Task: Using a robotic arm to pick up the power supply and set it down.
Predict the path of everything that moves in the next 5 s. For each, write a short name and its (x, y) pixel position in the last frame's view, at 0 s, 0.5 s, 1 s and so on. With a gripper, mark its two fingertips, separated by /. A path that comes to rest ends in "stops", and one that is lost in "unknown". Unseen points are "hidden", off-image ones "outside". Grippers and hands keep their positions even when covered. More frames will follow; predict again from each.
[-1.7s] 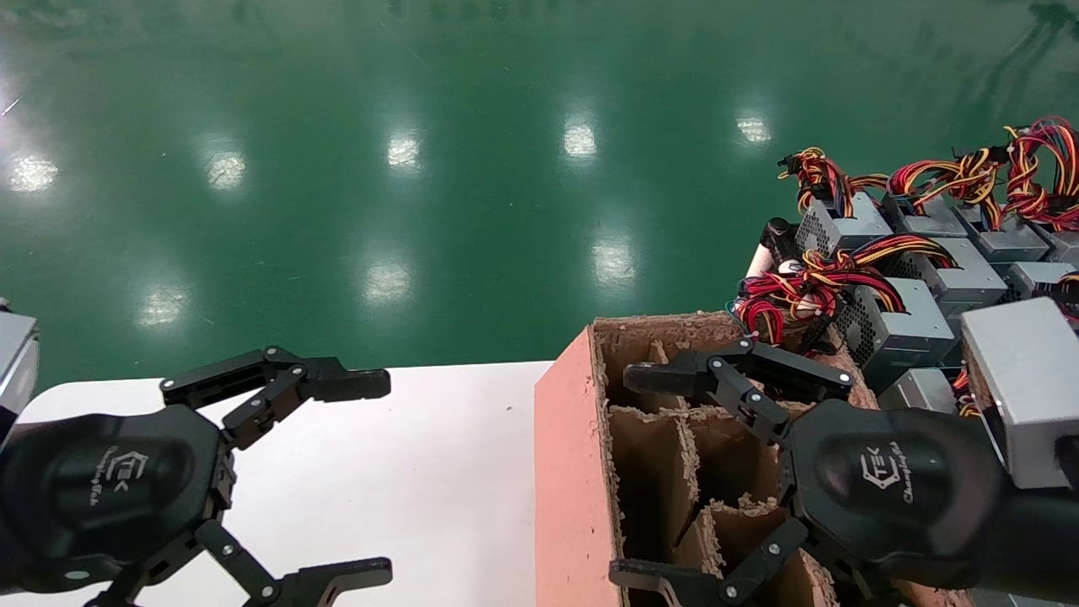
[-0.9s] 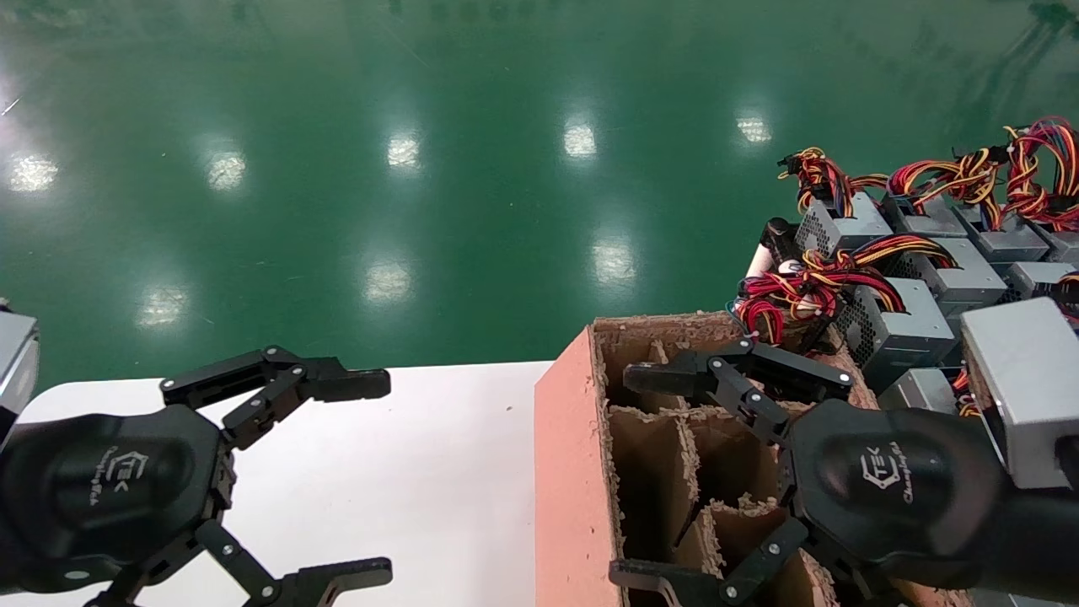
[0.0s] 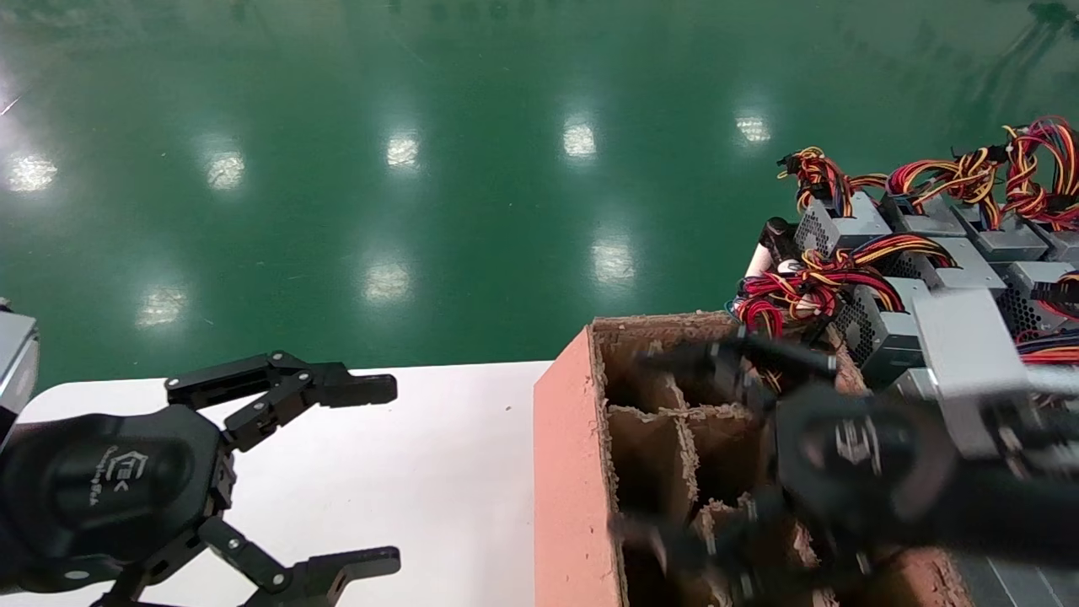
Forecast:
grey power supply with coloured cables: (779, 368) (779, 368) (779, 368) (778, 370) (777, 375) (783, 363) (846, 279) (944, 214) (1026, 415) (1052, 510) (1041, 533)
robot's left gripper: (387, 567)/(392, 395) (404, 538)/(406, 414) (418, 494)/(418, 448) (420, 476)/(420, 464) stops
robot's right gripper: (628, 503)/(643, 383) (699, 355)/(735, 290) (732, 358)/(768, 313) (726, 367)/(751, 332) (732, 364)/(742, 348) (748, 331)/(751, 327) (871, 136)/(874, 132) outside outside outside outside

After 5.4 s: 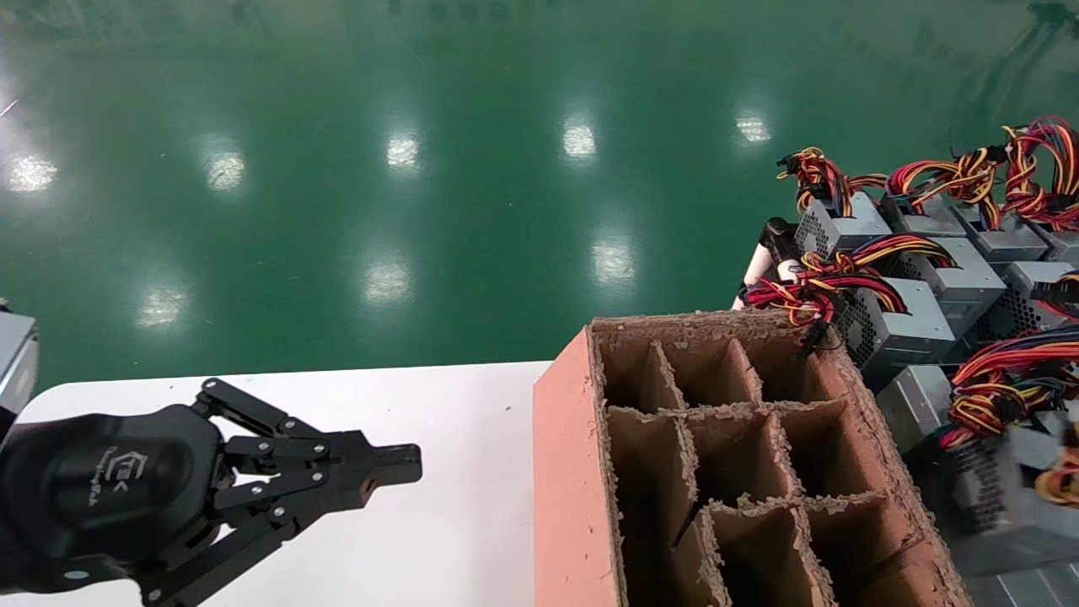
robot's left gripper: (421, 475)/(421, 466) (420, 475)/(420, 465) (420, 481)/(420, 458) (413, 513)/(414, 432) (394, 555)/(398, 401) (383, 571)/(389, 392) stops
robot's right gripper: outside outside outside outside (1035, 402)/(1073, 315) (889, 440)/(904, 330) (770, 502)/(771, 371) (681, 564)/(678, 412) (627, 594)/(628, 434) stops

